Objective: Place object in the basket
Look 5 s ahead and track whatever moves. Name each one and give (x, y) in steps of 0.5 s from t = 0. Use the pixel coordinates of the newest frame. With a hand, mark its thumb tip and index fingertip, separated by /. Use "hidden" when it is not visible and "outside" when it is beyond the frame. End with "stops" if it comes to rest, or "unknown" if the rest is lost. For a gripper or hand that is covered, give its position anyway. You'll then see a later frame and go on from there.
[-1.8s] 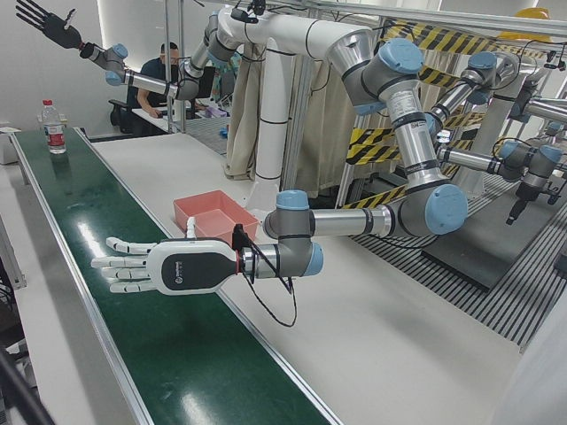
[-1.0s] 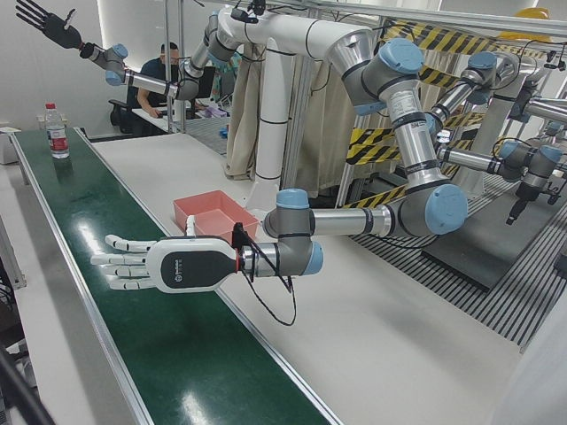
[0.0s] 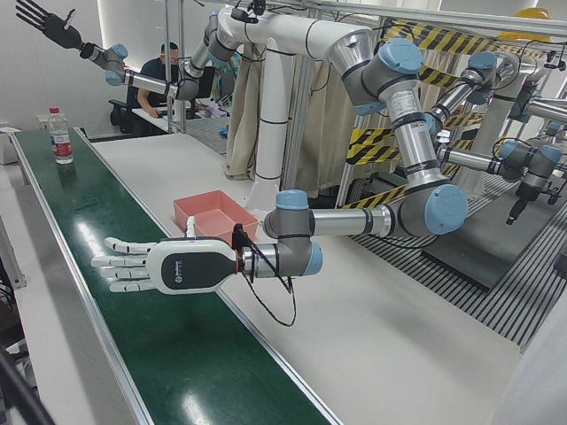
clear water bottle with red cap and label: (59, 137) (61, 139) (63, 142) (65, 144) (67, 147) (70, 150) (72, 153) (74, 157) (77, 160) (79, 163) (82, 166)
right robot hand (white): (191, 217)/(105, 241) (191, 218)/(106, 242) (191, 220)/(106, 242) (191, 220)/(105, 242) (190, 219)/(105, 242) (190, 219)/(105, 241) (190, 221)/(104, 244) (188, 224)/(101, 248) (187, 227)/(98, 251) stops

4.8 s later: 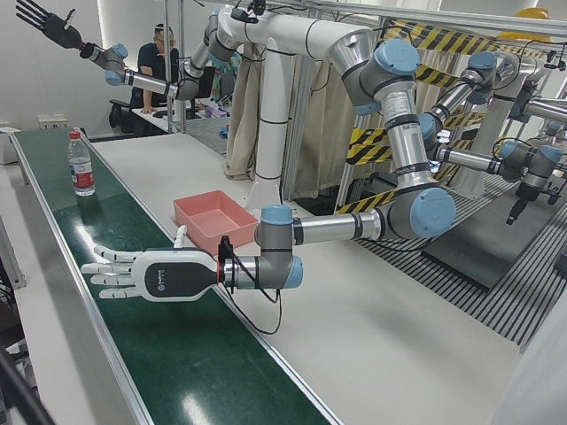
clear water bottle with red cap and label: (81, 165) (83, 168) (85, 172) (88, 176) (91, 181) (95, 185) (98, 189) (101, 194) (104, 198) (108, 203) (111, 208)
right robot hand (white): (183, 227)/(95, 249) (184, 226)/(94, 249) (184, 226)/(94, 249) (183, 226)/(94, 250) (181, 226)/(94, 252) (181, 226)/(95, 251) (178, 222)/(93, 246) (169, 212)/(87, 232) (161, 202)/(81, 219) (156, 198)/(78, 213) (155, 199)/(78, 215)

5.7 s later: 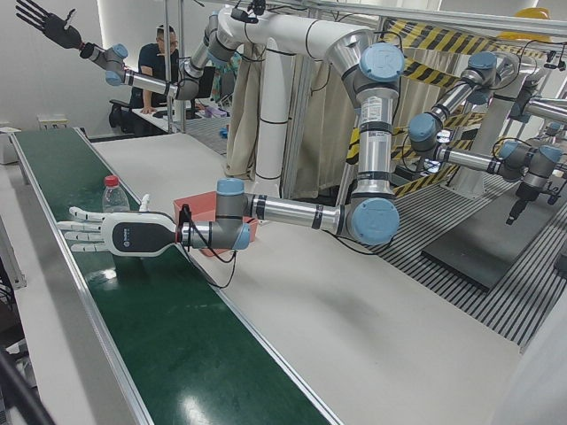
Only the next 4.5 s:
clear water bottle with red cap and label: (117, 216) (120, 220) (121, 218) (120, 209) (137, 193) (158, 177) (182, 167) (198, 175) (209, 192) (220, 209)
right robot hand (white): (147, 195)/(70, 210) (145, 193)/(71, 207) (137, 190)/(74, 199) (125, 187)/(81, 186) (139, 172)/(104, 172) (159, 156)/(130, 158) (182, 149)/(155, 150) (198, 140)/(167, 143) (210, 131)/(172, 137) (222, 121)/(177, 131)

